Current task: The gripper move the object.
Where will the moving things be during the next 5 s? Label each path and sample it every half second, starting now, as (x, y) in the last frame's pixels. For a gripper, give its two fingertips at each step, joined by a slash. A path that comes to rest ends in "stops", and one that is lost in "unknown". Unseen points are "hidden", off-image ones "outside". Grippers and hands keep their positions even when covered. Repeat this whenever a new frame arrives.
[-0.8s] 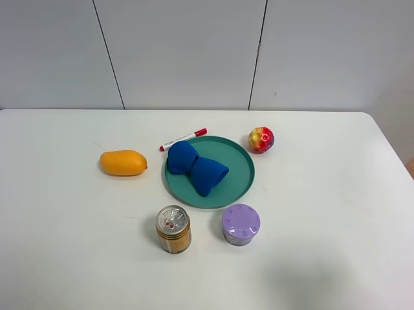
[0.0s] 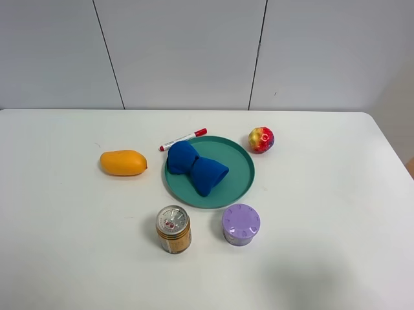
orange mango: (124, 163) (124, 163) (124, 163) (124, 163) (124, 163) (124, 163) (124, 163) (123, 163) (120, 154) (160, 127) (241, 129)
black robot gripper: outside outside outside outside (75, 134)/(71, 122) (101, 151)/(102, 133) (114, 170)/(116, 147) (124, 179)/(125, 156) (125, 171)/(126, 150) (163, 147)/(164, 128) (239, 157)/(238, 135)

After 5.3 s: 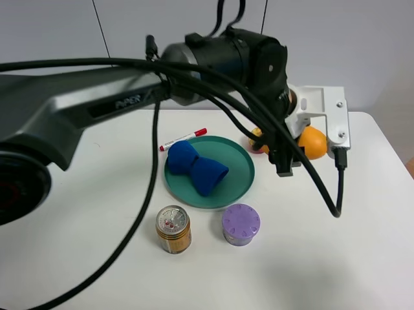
orange mango: (290, 142) (289, 177) (290, 195) (294, 197) stops
black robot gripper: (285, 175)/(283, 150) (283, 205)/(282, 181) (286, 222)/(284, 196) (293, 223)/(290, 197) (304, 207)/(300, 182) (264, 91)/(267, 68) outside outside outside outside outside

